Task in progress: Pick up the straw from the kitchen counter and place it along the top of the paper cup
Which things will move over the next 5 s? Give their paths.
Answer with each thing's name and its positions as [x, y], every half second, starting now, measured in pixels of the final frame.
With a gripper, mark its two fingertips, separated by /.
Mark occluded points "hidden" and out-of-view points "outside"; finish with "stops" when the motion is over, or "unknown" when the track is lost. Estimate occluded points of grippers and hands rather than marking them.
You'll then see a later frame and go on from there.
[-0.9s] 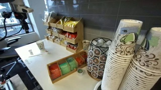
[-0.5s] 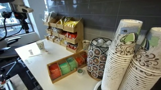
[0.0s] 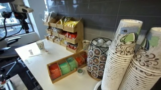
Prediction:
thin straw: [35, 56] [35, 56] [35, 56] [35, 56] [35, 56] [35, 56] [35, 56] [35, 55] [35, 55] [36, 54] [35, 51]
gripper: [28, 34]/[25, 30] [27, 37]/[24, 34] [31, 44]/[27, 40] [31, 46]/[28, 43] [32, 49]/[29, 46] [33, 54]/[30, 51] [34, 57]/[31, 53] [34, 58]/[33, 55] [34, 56]/[34, 56] [35, 55]/[35, 55] [35, 52]/[35, 52]

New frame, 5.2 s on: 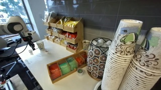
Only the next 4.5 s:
thin straw: [34, 50] [34, 45] [34, 43] [35, 42] [37, 41] [39, 40] [40, 39] [40, 41] stops
gripper: [35, 50]/[35, 50] [34, 45]/[34, 45] [34, 42]/[33, 42] [35, 42]/[34, 42] [37, 41]/[36, 41] [39, 41]/[37, 41] [40, 38]/[35, 39] [39, 39]/[32, 39] [38, 36]/[32, 36] [37, 33]/[30, 32]

